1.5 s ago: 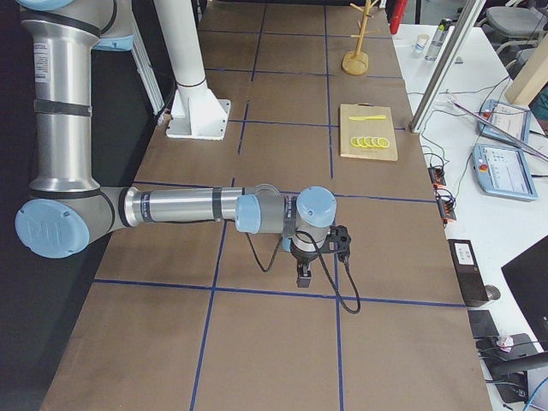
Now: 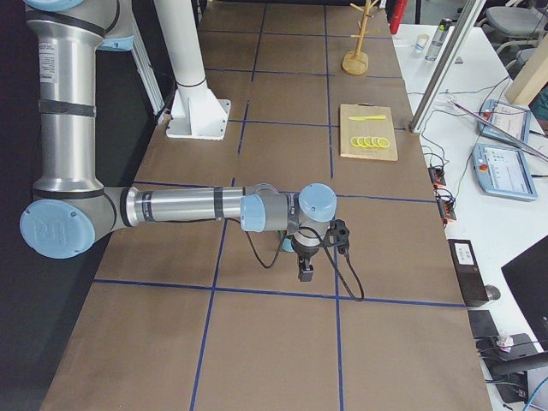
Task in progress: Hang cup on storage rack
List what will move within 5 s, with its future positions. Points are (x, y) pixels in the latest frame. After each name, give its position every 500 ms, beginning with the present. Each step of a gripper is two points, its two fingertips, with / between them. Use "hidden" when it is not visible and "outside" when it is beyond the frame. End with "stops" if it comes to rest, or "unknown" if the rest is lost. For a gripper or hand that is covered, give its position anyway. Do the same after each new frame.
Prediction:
blue cup with yellow interior: (291, 239) (291, 239) (291, 239) (292, 234) (294, 223) (296, 212) (298, 186) (299, 137) (301, 121) stops
robot's right gripper: (298, 248)/(302, 276) (297, 244)/(300, 272) (299, 229)/(300, 256) (296, 226)/(298, 251) (290, 232)/(293, 253) (295, 234)/(295, 236) (304, 183)/(304, 184) (300, 133)/(300, 134) (304, 118)/(304, 119) stops

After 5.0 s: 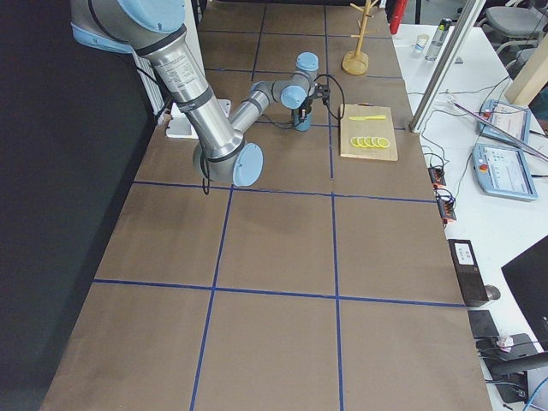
robot's left gripper: outside outside outside/(302, 6) (309, 28)/(299, 33) (306, 59)/(295, 65) (307, 82)/(294, 88) (302, 97)/(288, 101) (294, 103)/(281, 107) (296, 105)/(284, 111) (300, 106)/(289, 112) (299, 109)/(291, 114)
robot's right gripper: (301, 119)/(302, 122) (306, 107)/(306, 120) (320, 109)/(317, 128) (326, 128)/(322, 149) (324, 168)/(321, 191) (322, 191)/(321, 215) (322, 195)/(322, 219) stops

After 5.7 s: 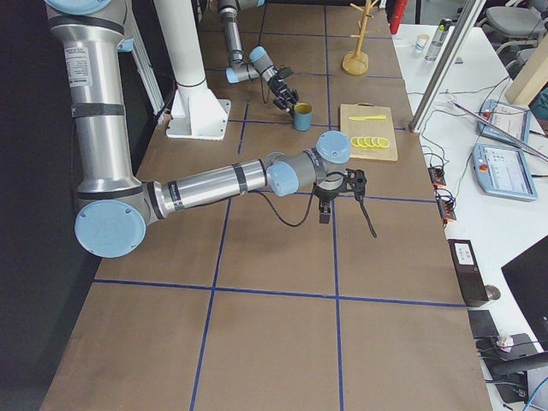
blue cup with yellow interior: (302, 117) (302, 115) (312, 102) (327, 82) (342, 64) (356, 48) (371, 32) (376, 25) (374, 24) stops
robot's left gripper: (299, 112)/(293, 116) (295, 114)/(293, 115) (298, 105)/(295, 107) (311, 89)/(310, 89) (333, 68)/(334, 66) (352, 44)/(354, 41) (364, 29)/(367, 25) (370, 21)/(373, 17) (368, 20)/(371, 16) stops

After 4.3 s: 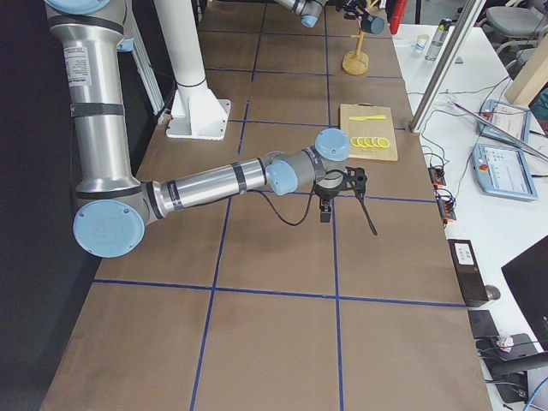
robot's left gripper: (366, 21)/(369, 17) (366, 20)/(369, 16) (365, 20)/(367, 16) (362, 20)/(365, 16) (356, 23)/(367, 10) (348, 22)/(361, 7) (340, 20)/(346, 11) (335, 13)/(336, 17) (333, 1)/(333, 10) outside/(327, 2) outside/(310, 1)
robot's right gripper: (324, 195)/(324, 219) (324, 195)/(324, 219) (324, 194)/(324, 219) (324, 194)/(324, 218) (324, 193)/(324, 218) (324, 193)/(323, 218) (324, 193)/(324, 217) (323, 197)/(324, 222) (319, 218)/(322, 244) (309, 242)/(313, 270) (294, 259)/(298, 289)

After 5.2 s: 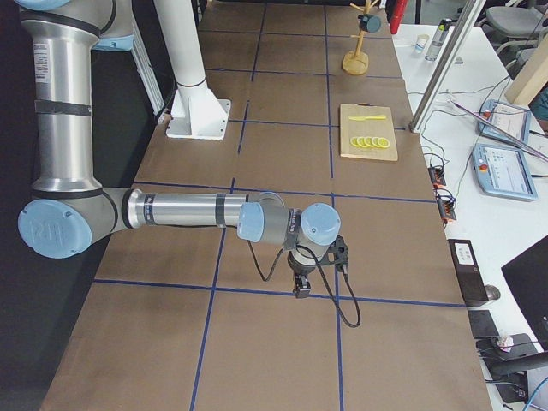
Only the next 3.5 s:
robot's left gripper: outside/(305, 1) outside outside outside stops

